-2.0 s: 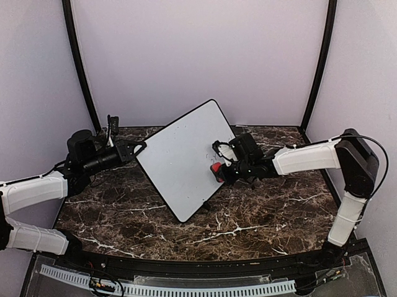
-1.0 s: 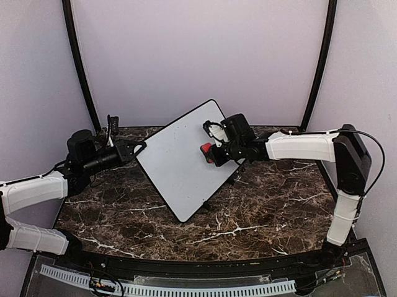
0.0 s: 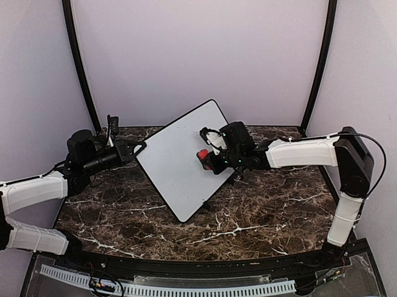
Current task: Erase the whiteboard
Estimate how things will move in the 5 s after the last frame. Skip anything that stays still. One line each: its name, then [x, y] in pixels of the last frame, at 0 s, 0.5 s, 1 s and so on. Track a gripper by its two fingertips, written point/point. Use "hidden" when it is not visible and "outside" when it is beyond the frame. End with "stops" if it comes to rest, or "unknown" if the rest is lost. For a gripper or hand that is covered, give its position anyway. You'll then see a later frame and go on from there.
red and black eraser: [204, 160] [189, 170] [174, 185] [177, 180] [198, 161] [212, 156] [213, 164] [214, 170] [216, 171] [218, 165] [216, 158]
robot's right gripper: [203, 161]/[206, 159] [189, 171]/[192, 168] [172, 189]/[174, 186] [175, 186]/[178, 183] [202, 158]/[206, 156] [212, 155]/[216, 153] [211, 166]/[214, 164] [213, 171]/[217, 169] [216, 172]/[218, 170] [214, 159]/[216, 158] [217, 162]/[219, 161]

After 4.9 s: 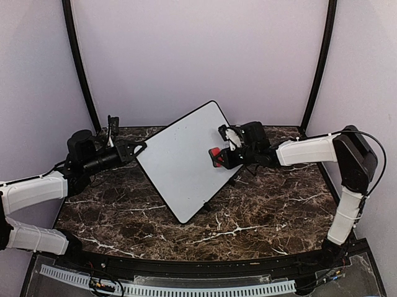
red and black eraser: [216, 157] [217, 161] [217, 164] [221, 171] [220, 167] [218, 162] [218, 163] [222, 167] [223, 158] [226, 166] [224, 158]
robot's right gripper: [215, 159]/[218, 157] [221, 170]/[223, 169] [215, 163]/[217, 162] [223, 178]/[225, 177] [215, 160]/[218, 159] [223, 176]/[226, 175] [214, 160]/[217, 159] [222, 173]/[224, 172] [220, 154]/[223, 153] [228, 171]/[231, 170] [221, 154]/[224, 153]

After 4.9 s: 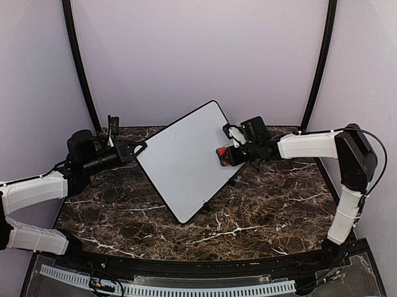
red and black eraser: [223, 157] [229, 163] [228, 159] [228, 155] [226, 149] [234, 158] [237, 162] [236, 161] [234, 153] [233, 151] [235, 157]
robot's right gripper: [222, 157]/[225, 156] [229, 164]/[232, 163] [227, 160]/[230, 159] [227, 157]/[229, 156] [229, 158]/[232, 157] [230, 155]/[233, 154] [232, 156]/[235, 156] [229, 150]/[231, 150] [234, 159]/[237, 159] [229, 146]/[232, 145] [234, 159]/[237, 159]

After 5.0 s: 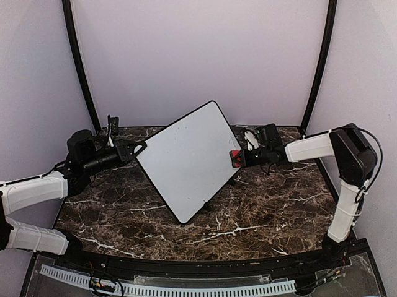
red and black eraser: [235, 158] [230, 143] [233, 152] [228, 136] [232, 148] [228, 135] [229, 132] [235, 142] [232, 130] [235, 141] [235, 142]
robot's right gripper: [234, 160]/[237, 159] [228, 141]/[231, 141] [233, 155]/[235, 154] [226, 136]/[229, 136] [230, 148]/[232, 147] [229, 144]/[232, 143] [228, 137]/[231, 136] [234, 145]/[237, 144] [229, 130]/[232, 129] [233, 142]/[236, 141] [230, 130]/[232, 129]

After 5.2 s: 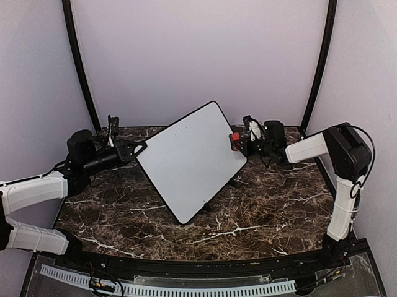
red and black eraser: [235, 142] [232, 129] [237, 148] [233, 129] [237, 145] [236, 157] [222, 168] [206, 181] [188, 187] [177, 191] [187, 170]
robot's right gripper: [233, 142]/[236, 142] [231, 132]/[233, 131] [235, 150]/[238, 149] [232, 132]/[234, 131] [235, 144]/[238, 143] [234, 157]/[236, 156] [221, 170]/[224, 168] [206, 182]/[209, 180] [185, 191]/[188, 188] [178, 193]/[181, 190] [191, 168]/[195, 165]

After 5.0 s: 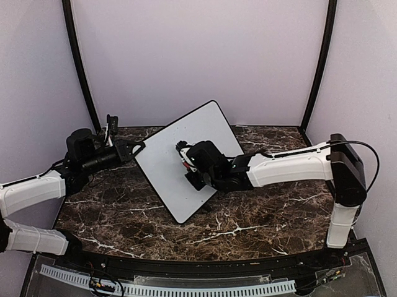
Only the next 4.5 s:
red and black eraser: [188, 168] [173, 197] [188, 196] [196, 191] [183, 205] [175, 209] [188, 200] [199, 187] [208, 177] [215, 168]
robot's right gripper: [190, 169]/[193, 166] [171, 199]/[173, 195] [196, 194]/[199, 191] [198, 188]/[202, 185] [184, 208]/[188, 205] [175, 210]/[178, 206] [191, 200]/[194, 197] [201, 187]/[204, 185] [213, 178]/[217, 176] [219, 169]/[222, 168]

